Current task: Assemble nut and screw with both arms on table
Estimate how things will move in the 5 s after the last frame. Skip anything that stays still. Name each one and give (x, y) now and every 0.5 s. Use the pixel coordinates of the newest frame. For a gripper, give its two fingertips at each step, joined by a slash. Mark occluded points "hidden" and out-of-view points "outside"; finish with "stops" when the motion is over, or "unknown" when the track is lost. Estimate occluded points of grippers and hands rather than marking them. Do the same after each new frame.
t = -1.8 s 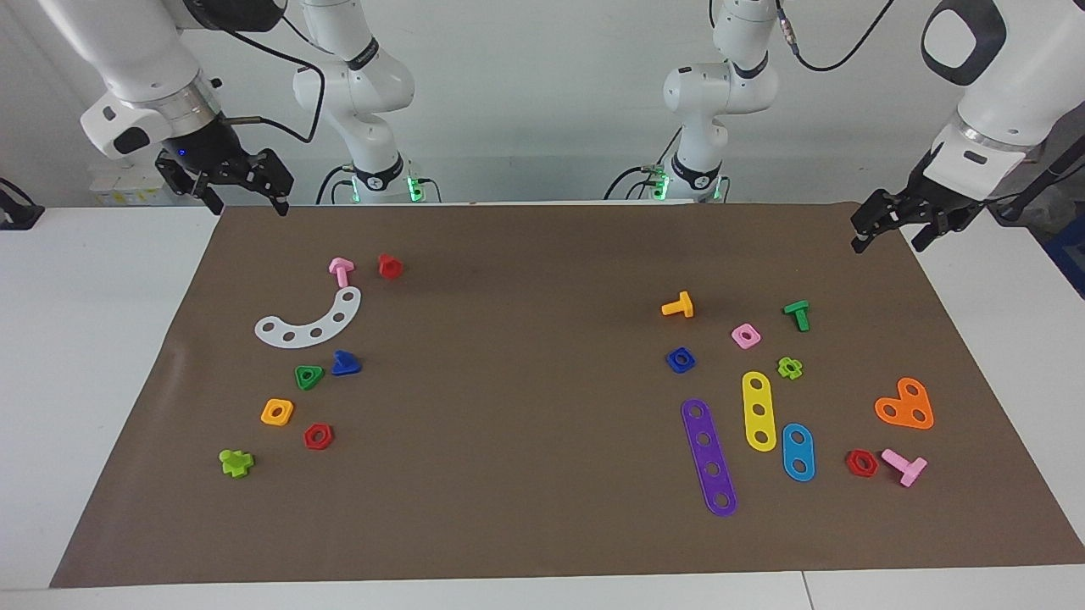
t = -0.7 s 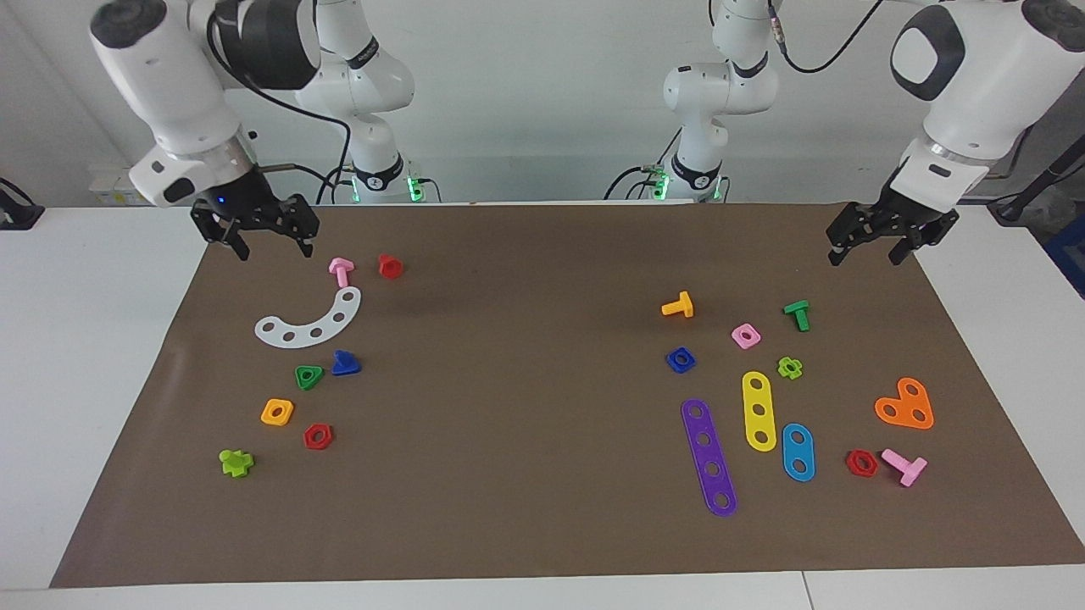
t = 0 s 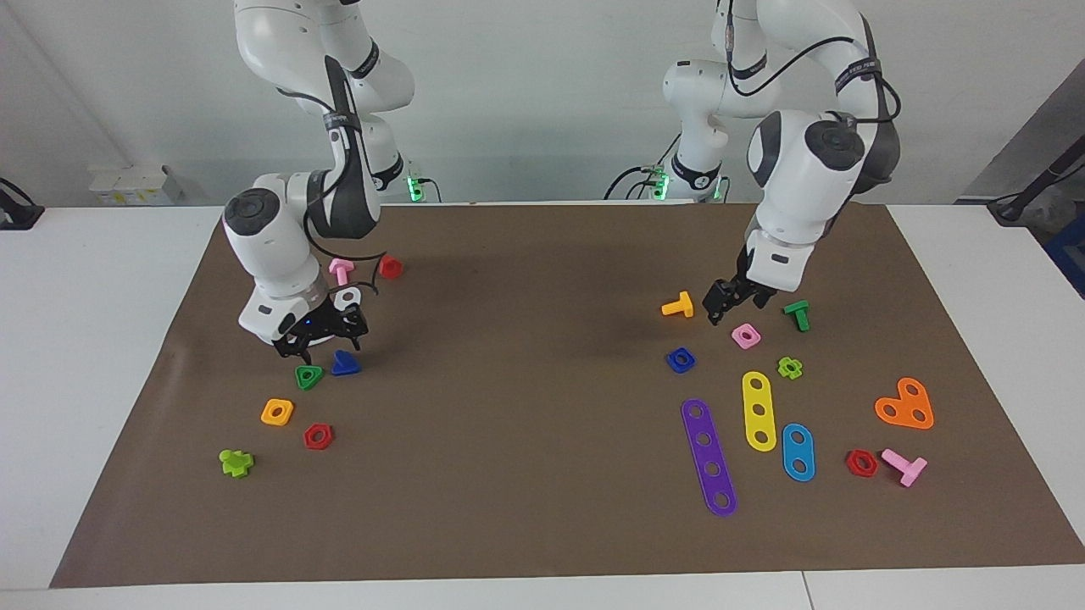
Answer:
blue triangular-head screw: (346, 363) (346, 363) (346, 363) (346, 363) (346, 363) (366, 362) (454, 350) (543, 360) (583, 374) stops
blue square nut: (680, 359) (680, 359) (680, 359) (681, 360) (681, 361) (686, 364) (700, 368) (716, 369) (726, 369) (717, 368) (699, 365)
robot's left gripper: (717, 321)/(758, 305) (696, 366)/(728, 345) (682, 384)/(709, 364) (671, 377)/(696, 358) (670, 371)/(693, 355) (676, 369)/(693, 360) (690, 375)/(708, 366) (708, 375)/(727, 364) (715, 377)/(734, 366) (711, 375)/(730, 364) (671, 368)/(691, 359)
robot's right gripper: (306, 358)/(353, 345) (326, 372)/(357, 363) (333, 371)/(360, 362) (334, 371)/(356, 363) (337, 369)/(354, 363) (342, 371)/(352, 367) (429, 357)/(440, 355) (549, 354)/(560, 353) (579, 381)/(589, 380) (574, 379)/(586, 378) (527, 374)/(576, 374)

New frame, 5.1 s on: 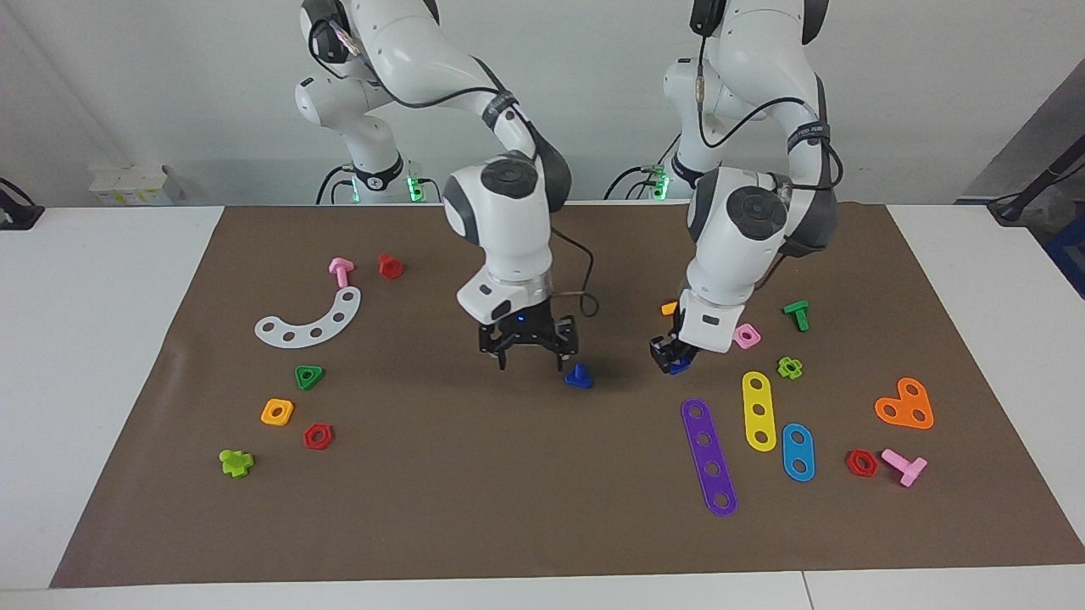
blue square nut: (676, 363) (633, 368) (598, 366) (584, 364) stops
robot's left gripper: (659, 368)/(679, 358) (607, 376)/(627, 366) (585, 371)/(605, 361) (579, 372)/(599, 363) (571, 368)/(591, 359) (570, 370)/(589, 361) (565, 374)/(600, 359) (631, 378)/(672, 356) (769, 342)/(817, 333) (848, 313)/(903, 310) (867, 270)/(928, 268)
robot's right gripper: (499, 367)/(552, 369) (340, 329)/(400, 333) (247, 253)/(309, 255) (193, 236)/(252, 237) (188, 224)/(250, 224) (198, 208)/(260, 207) (219, 208)/(279, 210) stops

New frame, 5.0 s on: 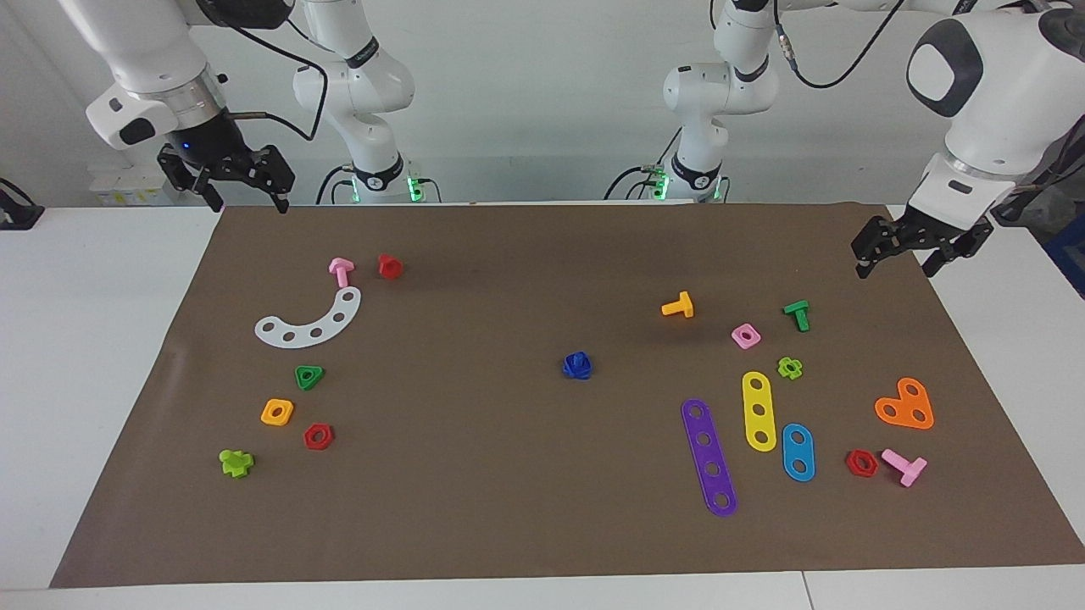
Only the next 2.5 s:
robot's left gripper: (867, 273)/(928, 271) (862, 263)/(920, 263) (861, 260)/(919, 260) (860, 255)/(918, 255) stops

